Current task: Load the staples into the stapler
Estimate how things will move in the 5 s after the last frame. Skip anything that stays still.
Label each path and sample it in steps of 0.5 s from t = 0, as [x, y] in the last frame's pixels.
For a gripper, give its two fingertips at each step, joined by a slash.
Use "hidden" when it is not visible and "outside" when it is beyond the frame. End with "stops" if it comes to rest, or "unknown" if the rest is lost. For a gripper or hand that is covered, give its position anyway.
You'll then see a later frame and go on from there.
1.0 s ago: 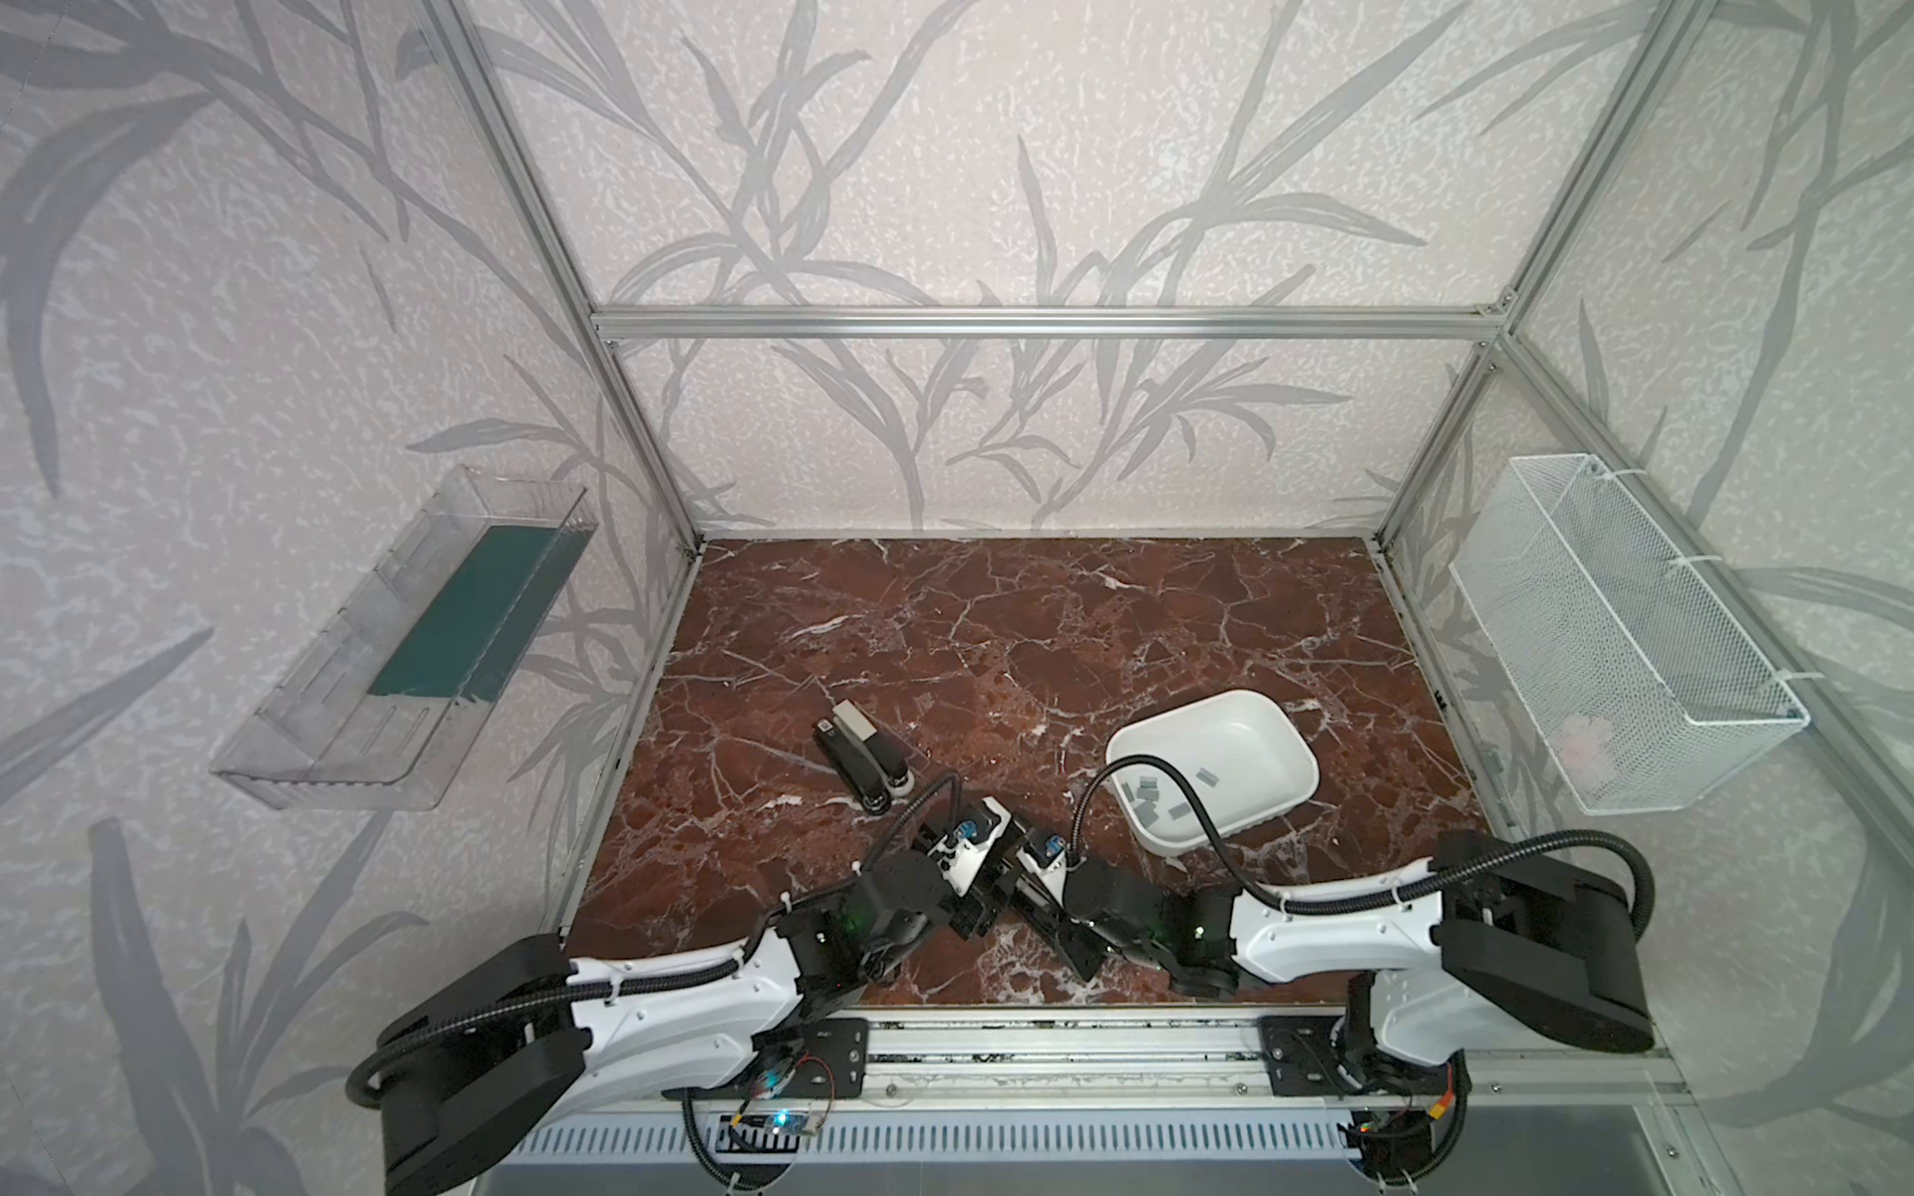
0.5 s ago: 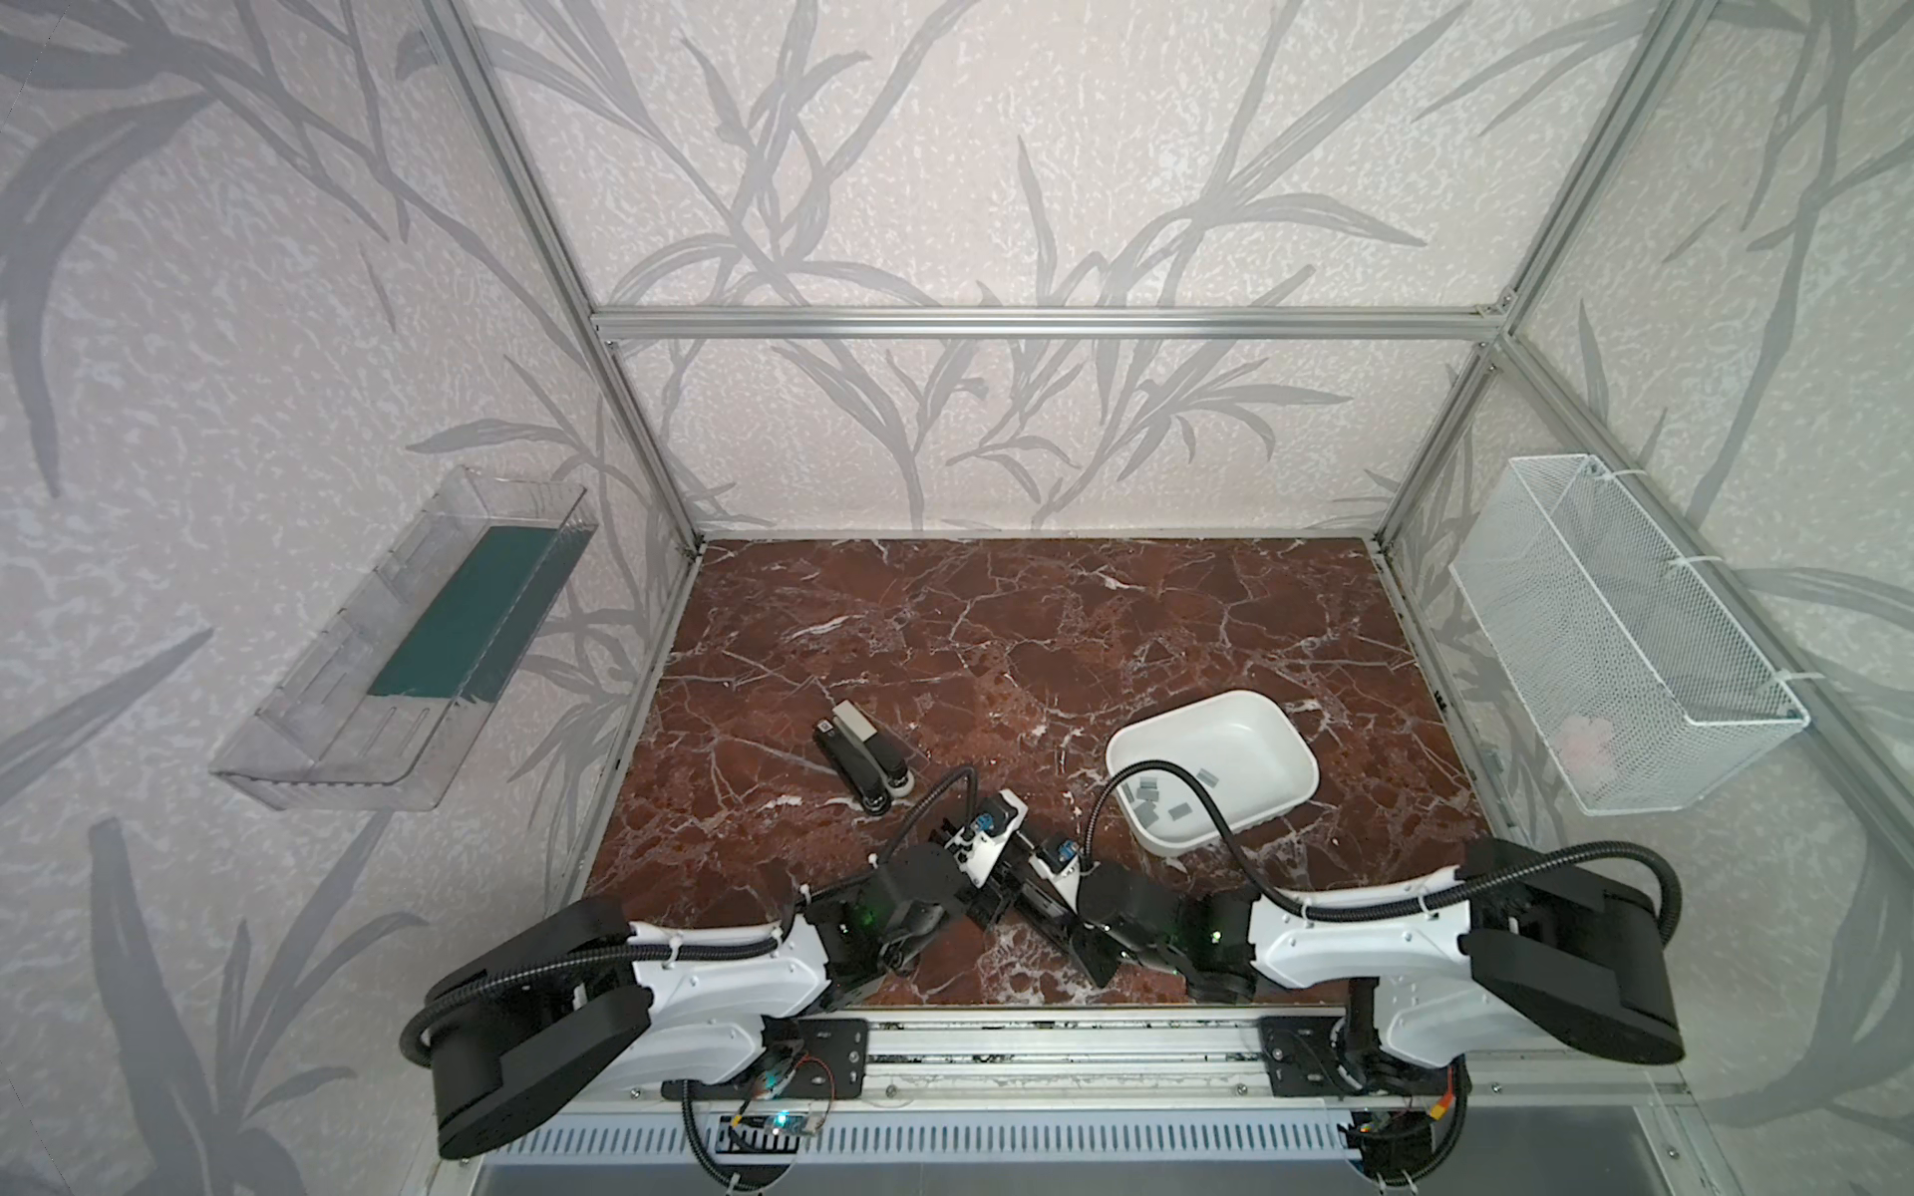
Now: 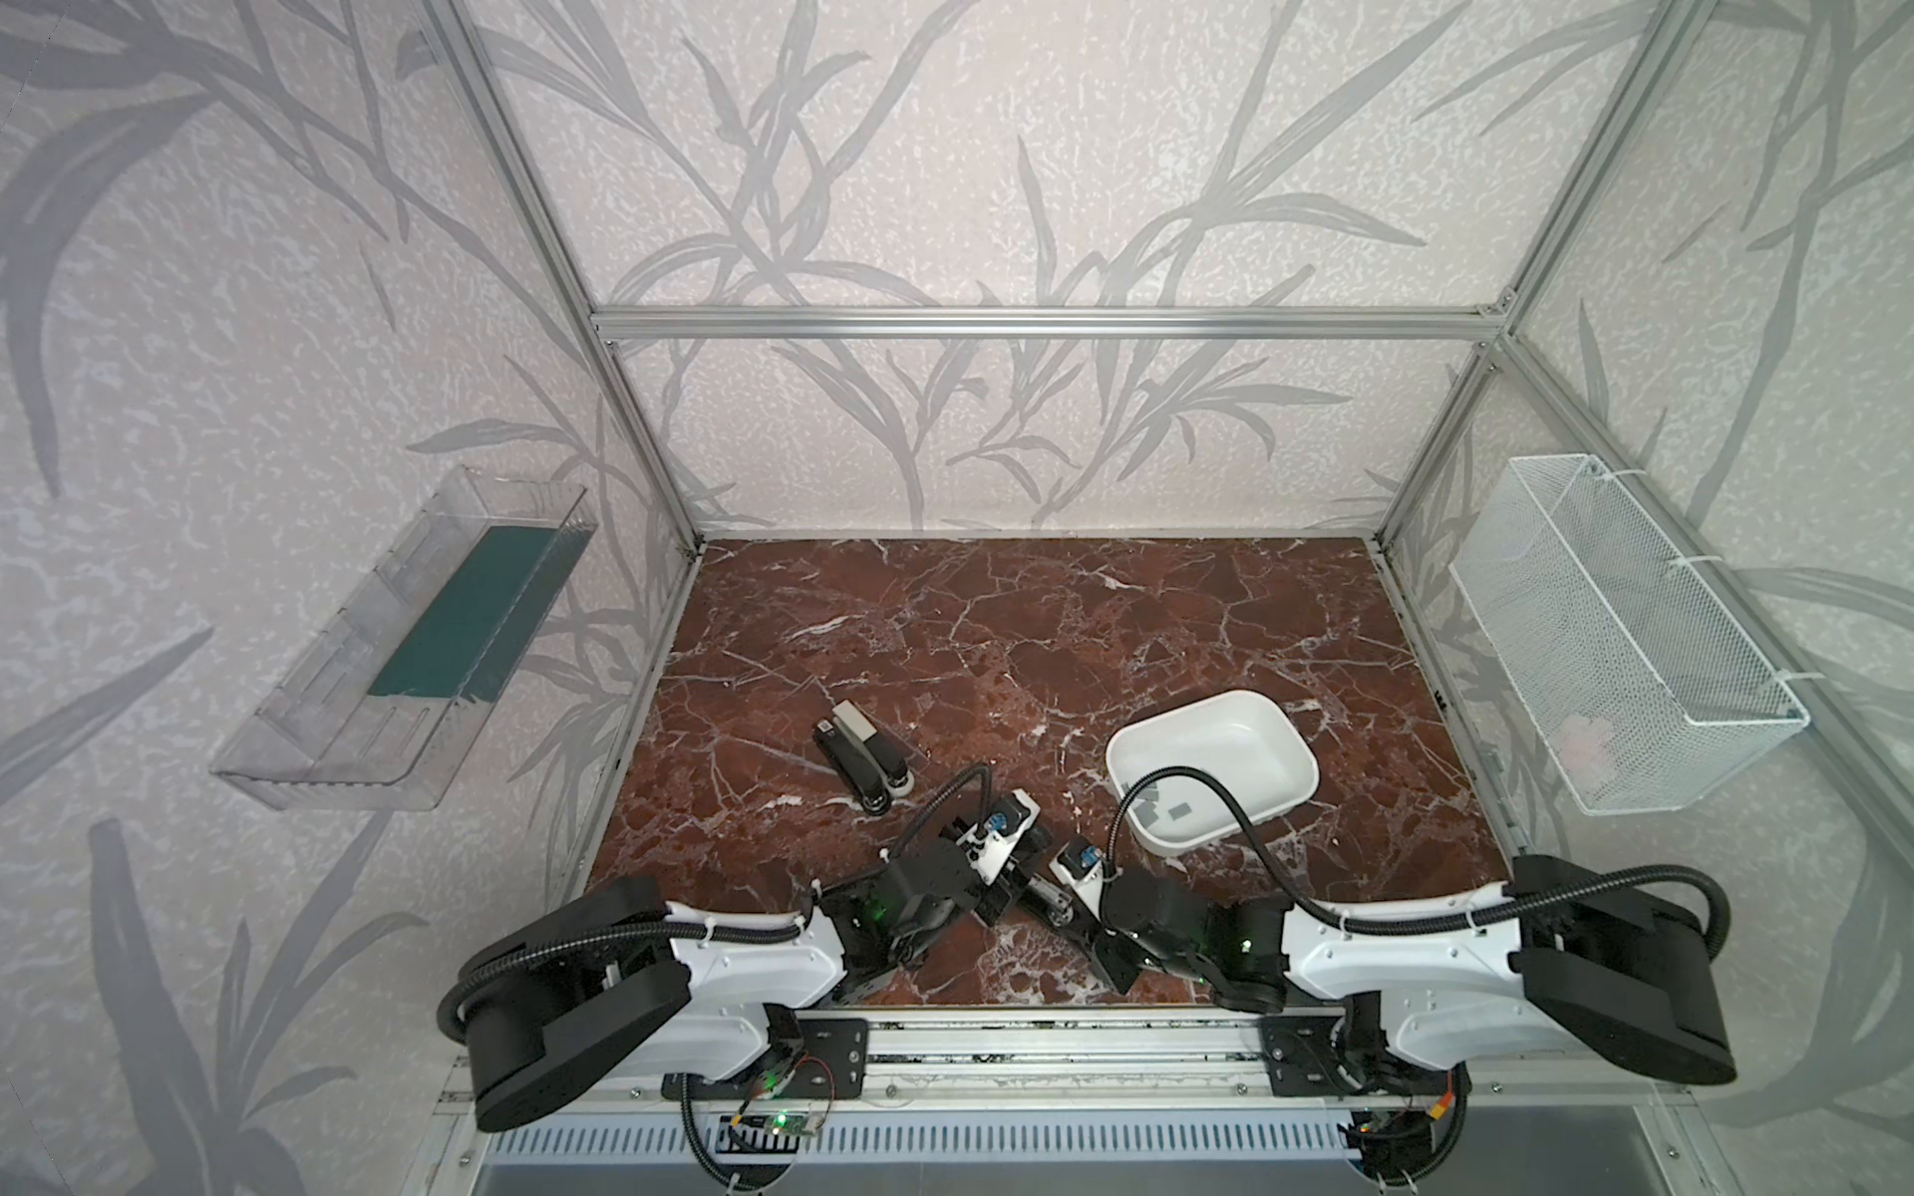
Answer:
robot's left gripper: [1018, 816]/[1048, 849] [1032, 823]/[1059, 856] [1025, 828]/[1054, 861] [1027, 842]/[1065, 885] [1030, 850]/[1073, 906] [1029, 855]/[1073, 923] [973, 821]/[1037, 871] [945, 849]/[995, 825] [1006, 909]/[1048, 877] [1033, 897]/[1068, 866] [1017, 887]/[1049, 858]
robot's right gripper: [1062, 933]/[1077, 913] [1070, 934]/[1085, 914] [1069, 921]/[1079, 909] [1065, 914]/[1075, 902] [1067, 907]/[1075, 897] [1071, 898]/[1079, 889] [1079, 895]/[1102, 872] [1085, 884]/[1125, 883] [1077, 870]/[1106, 871] [1059, 872]/[1070, 872] [1067, 868]/[1080, 869]

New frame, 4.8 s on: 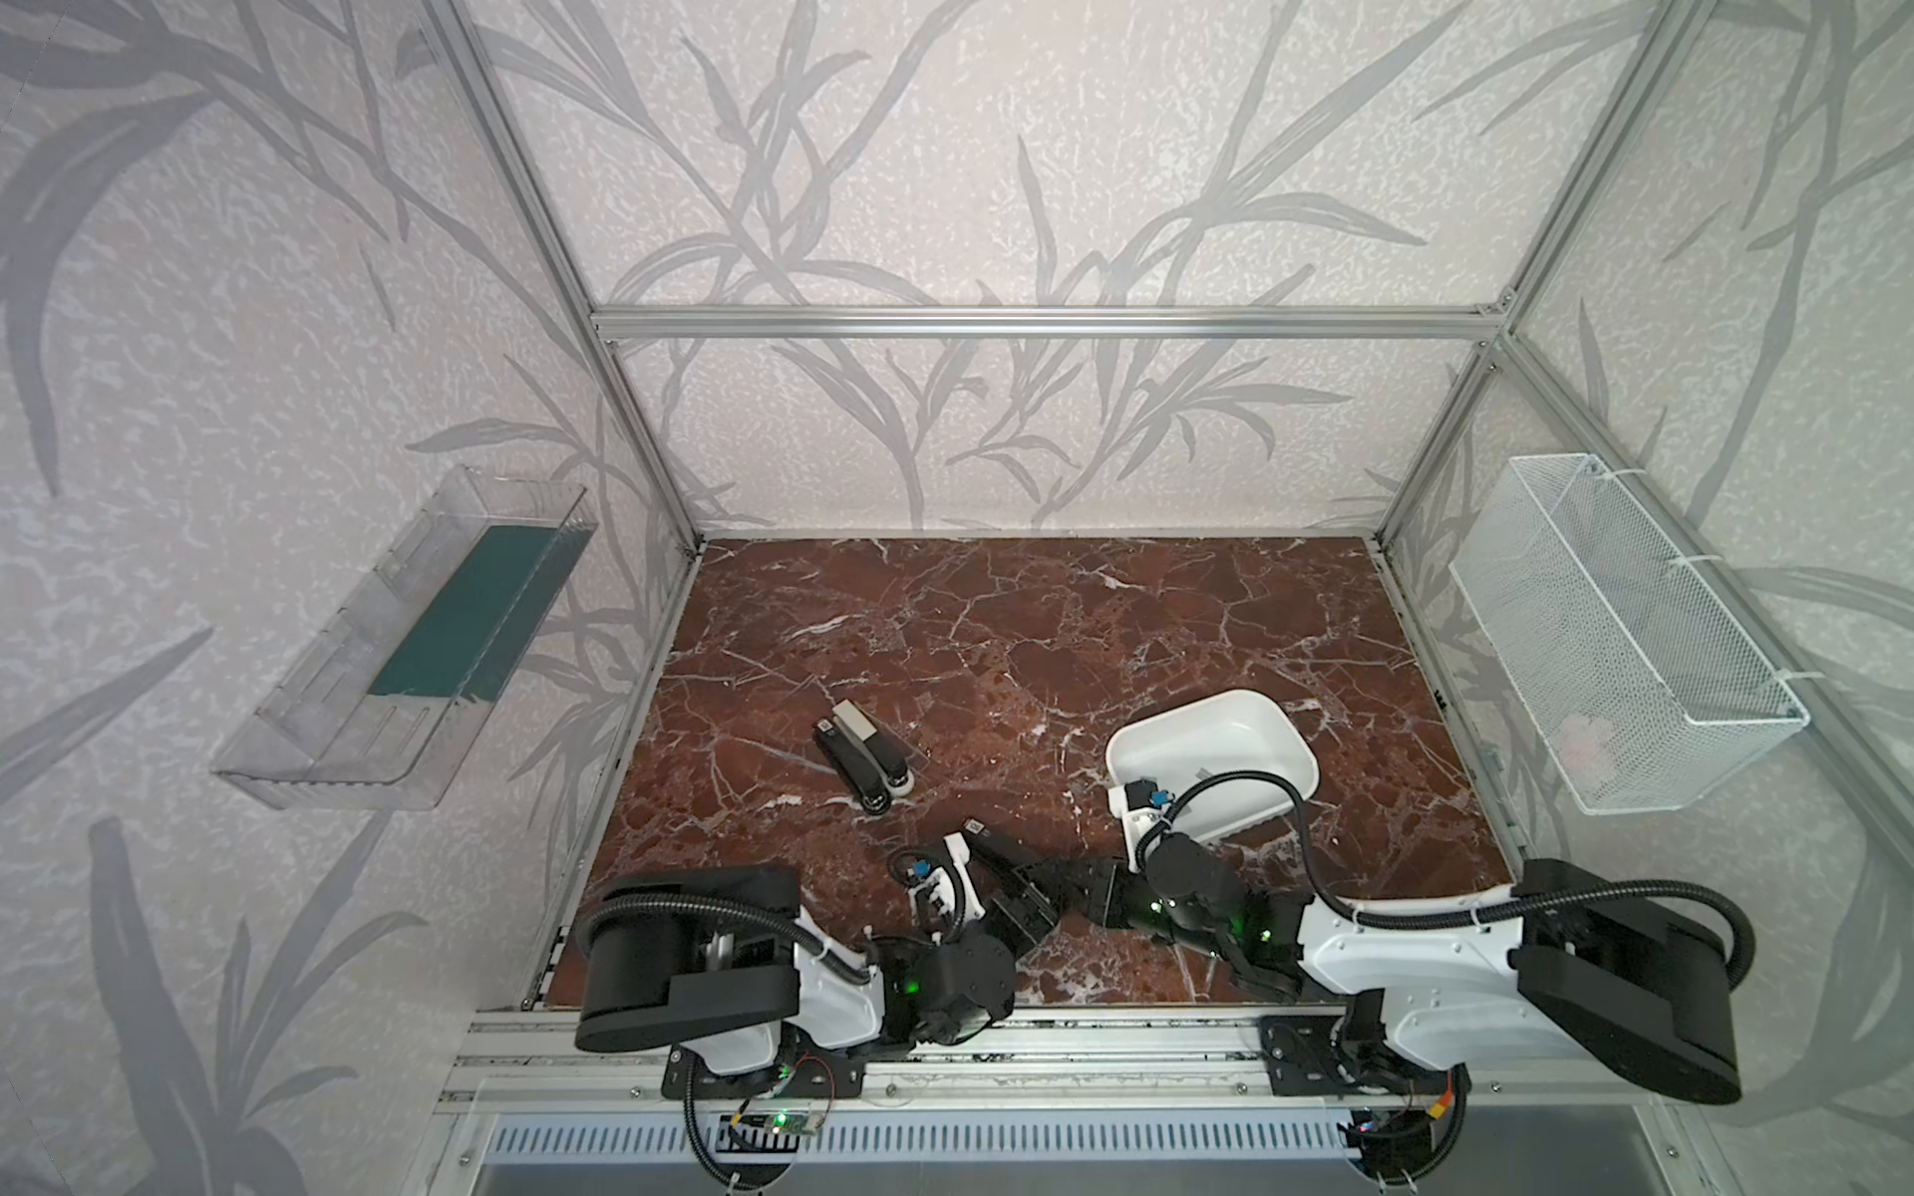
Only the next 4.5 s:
robot's left gripper: [1031, 888]/[1063, 859] [1019, 876]/[1053, 847] [1021, 878]/[1058, 848] [1040, 865]/[1062, 842] [1047, 862]/[1058, 847] [1040, 862]/[1067, 829] [950, 813]/[1007, 779] [679, 800]/[761, 755] [675, 799]/[751, 764] [712, 733]/[785, 707]
robot's right gripper: [1053, 872]/[1063, 873] [1095, 861]/[1109, 862] [1113, 865]/[1128, 867] [1116, 864]/[1131, 866] [1125, 864]/[1140, 866] [1133, 860]/[1157, 862] [1201, 747]/[1280, 757] [1356, 773]/[1436, 811] [1296, 713]/[1370, 735] [1242, 698]/[1312, 697]

